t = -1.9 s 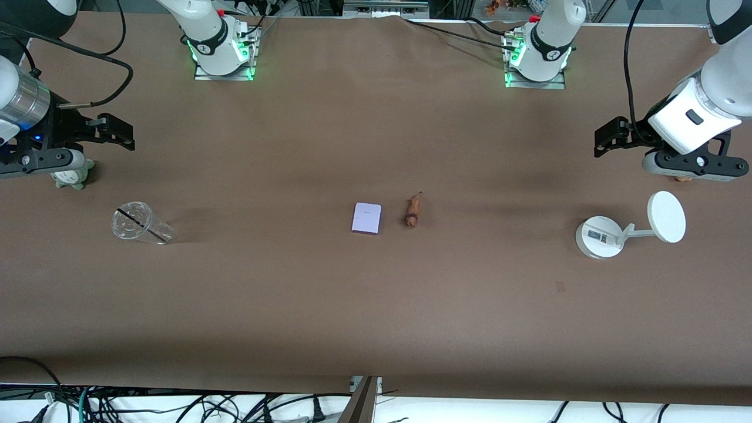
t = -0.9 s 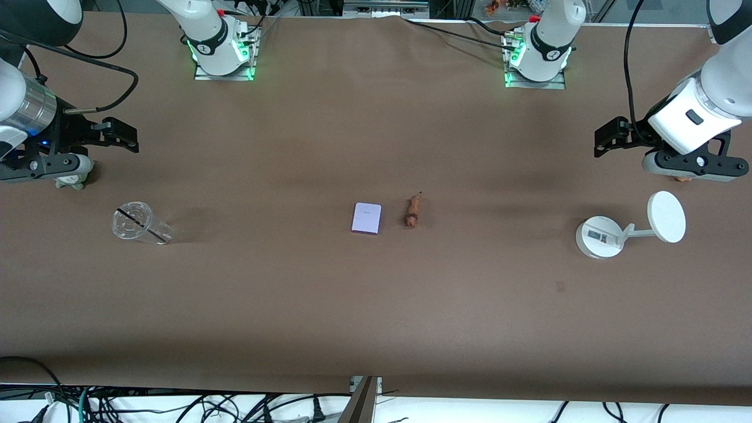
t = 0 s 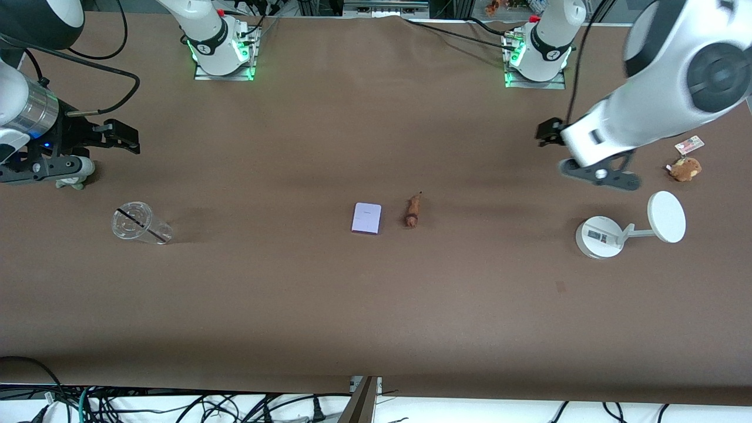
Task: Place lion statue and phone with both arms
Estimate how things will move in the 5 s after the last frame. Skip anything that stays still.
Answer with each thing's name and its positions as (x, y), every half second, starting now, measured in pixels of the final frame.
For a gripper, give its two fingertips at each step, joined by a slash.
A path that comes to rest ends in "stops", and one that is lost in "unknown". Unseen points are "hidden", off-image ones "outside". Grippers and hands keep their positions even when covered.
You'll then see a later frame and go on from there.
brown lion statue: (412, 211) (412, 211) hidden hidden hidden hidden hidden hidden hidden hidden (539, 233)
robot's left gripper: (541, 142)/(583, 153) (440, 178)/(475, 188) (394, 199)/(426, 208) (398, 210)/(427, 220) (403, 211)/(423, 218) (413, 219)/(425, 223) (500, 239)/(514, 241) (535, 242)/(548, 244) (534, 239)/(547, 241) (533, 237)/(549, 239) (537, 233)/(571, 237)
robot's right gripper: (91, 156)/(136, 150) (90, 156)/(136, 150) (90, 156)/(136, 150) (90, 156)/(136, 150) (90, 156)/(136, 150) (90, 156)/(136, 150) (110, 158)/(155, 150) (202, 180)/(244, 174) (277, 198)/(314, 198) (327, 211)/(360, 213) (344, 221)/(375, 223)

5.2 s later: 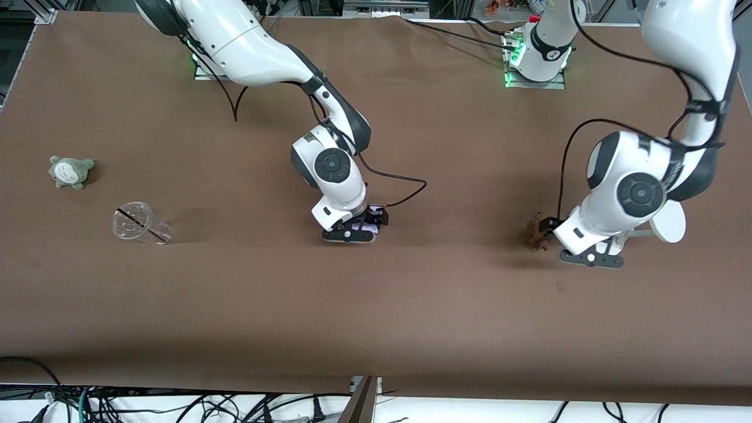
lavender folded phone: (367, 219) (366, 220) (365, 221) (344, 221) (287, 218) (230, 216) (199, 217) (207, 225) (205, 228) (198, 231) (196, 231)
robot's left gripper: (548, 232)/(584, 236) (574, 214)/(615, 216) (615, 183)/(662, 187) (623, 170)/(670, 172) (619, 166)/(666, 168) stops
robot's right gripper: (348, 223)/(378, 225) (351, 224)/(380, 225) (353, 227)/(379, 228) (331, 228)/(359, 229) (259, 215)/(292, 213) (193, 222)/(223, 215) (186, 235)/(214, 228) (195, 238)/(221, 231) (191, 241)/(216, 235) (184, 243)/(210, 237) (183, 243)/(209, 237)

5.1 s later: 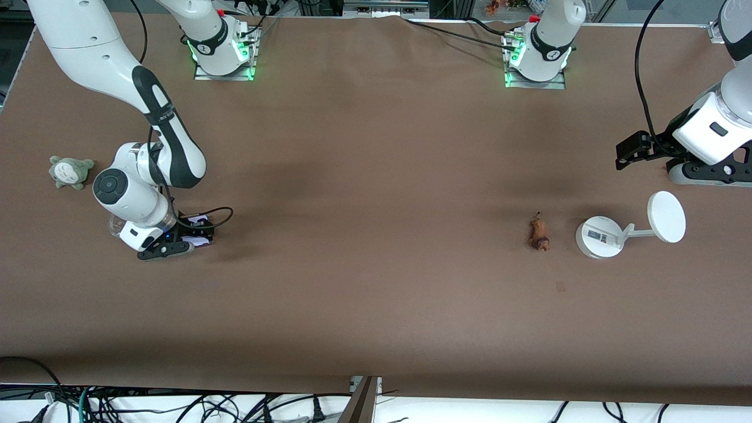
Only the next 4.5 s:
robot's right gripper: (183, 243)/(209, 237) (180, 244)/(211, 238) (164, 213)/(198, 207) (120, 161)/(161, 154) (103, 135)/(146, 129) (102, 140)/(145, 134) (101, 141)/(145, 135) (96, 140)/(140, 135) stops

